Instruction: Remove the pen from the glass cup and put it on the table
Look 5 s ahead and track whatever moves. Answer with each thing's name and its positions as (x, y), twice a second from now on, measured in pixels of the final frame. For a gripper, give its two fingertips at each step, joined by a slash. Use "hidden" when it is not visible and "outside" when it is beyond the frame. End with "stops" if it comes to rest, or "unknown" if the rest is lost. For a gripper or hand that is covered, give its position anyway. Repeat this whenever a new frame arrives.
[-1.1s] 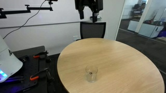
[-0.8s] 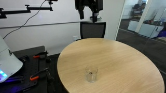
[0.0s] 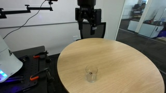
orange and black pen: (91, 74) (91, 74) (91, 74) (91, 74) (91, 74) (91, 74) (92, 74) (92, 74) (93, 74) (95, 73) (96, 67)
gripper: (93, 35)/(81, 30) (95, 48)/(84, 43) (94, 61)/(82, 55) (97, 67)/(84, 61) (95, 69)/(83, 62) (95, 71)/(83, 66) (95, 74)/(86, 70) (93, 75)/(89, 73) (92, 75)/(90, 74) (93, 74)/(92, 74) (97, 67)/(94, 66)

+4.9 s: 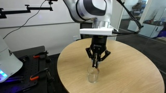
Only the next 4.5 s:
orange and black pen: (97, 68) (93, 59) (89, 50) (86, 41) (84, 42) (83, 46) (82, 49) stops
gripper: (96, 68)/(94, 67) (97, 55)/(95, 55) (90, 45)/(89, 45) (85, 41)/(83, 41) (83, 43)/(82, 43) (82, 46)/(81, 46) (82, 49)/(81, 49) (85, 49)/(79, 48) (86, 48)/(79, 46) (86, 47)/(78, 45)

